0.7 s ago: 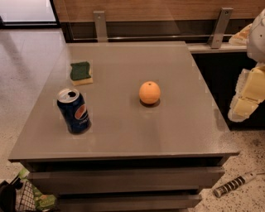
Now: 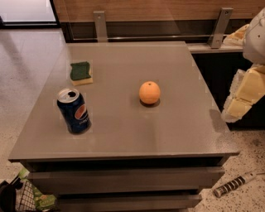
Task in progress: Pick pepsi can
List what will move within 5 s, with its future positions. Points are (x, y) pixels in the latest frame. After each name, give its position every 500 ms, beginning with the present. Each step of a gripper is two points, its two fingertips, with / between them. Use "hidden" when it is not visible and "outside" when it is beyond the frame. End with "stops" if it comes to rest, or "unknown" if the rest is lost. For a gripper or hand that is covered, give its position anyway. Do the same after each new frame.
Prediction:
blue Pepsi can: (74, 111) (74, 111) (74, 111) (74, 111) (74, 111) (74, 111) (74, 111) (74, 111) (74, 111) (70, 113) (65, 116)
robot gripper: (226, 118)/(224, 41) (205, 122)/(206, 48) (182, 126)/(184, 54) (158, 130)/(161, 60) (134, 135)/(137, 67) (108, 136)/(119, 72) (88, 140)/(105, 77) (76, 144)/(96, 83) (66, 141)/(85, 89) (56, 131)/(70, 95) (52, 124)/(64, 98)

